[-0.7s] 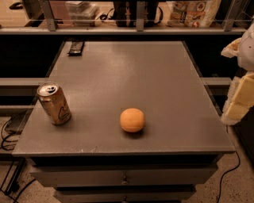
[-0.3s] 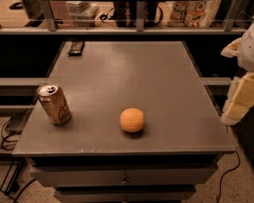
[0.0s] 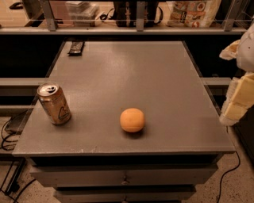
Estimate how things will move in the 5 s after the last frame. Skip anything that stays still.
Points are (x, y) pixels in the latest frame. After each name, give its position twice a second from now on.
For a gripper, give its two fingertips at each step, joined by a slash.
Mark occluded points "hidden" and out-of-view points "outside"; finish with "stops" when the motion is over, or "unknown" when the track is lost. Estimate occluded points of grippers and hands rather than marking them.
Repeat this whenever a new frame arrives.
orange: (132, 120) (132, 120) (132, 120) (132, 120) (132, 120) (132, 120) (132, 120) (132, 121) (131, 122) (139, 107) (147, 73)
robot gripper: (222, 122)/(220, 56) (211, 121)/(209, 62) (191, 124)/(191, 66) (166, 129)/(168, 68) (142, 133)/(145, 71) (129, 141)/(135, 79) (122, 147)/(128, 91) (120, 147)/(125, 104) (123, 134)/(125, 112) (131, 118)/(134, 98) (138, 82)/(142, 65)

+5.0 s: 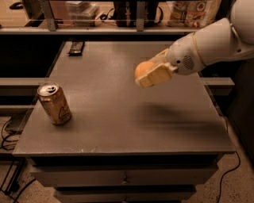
orange: (147, 73) (147, 69) (139, 63) (126, 57) (113, 52) (107, 51) (99, 51) (96, 50) (93, 50) stops
robot gripper: (138, 82)/(142, 65) (138, 78)/(143, 61) (130, 72)/(134, 56) (117, 64)/(121, 52) (104, 56)/(108, 47) (97, 55)/(102, 46) (90, 54)/(94, 46) (87, 53)/(91, 46) (85, 52)/(89, 45) (84, 51)/(88, 44) (82, 52)/(88, 43)

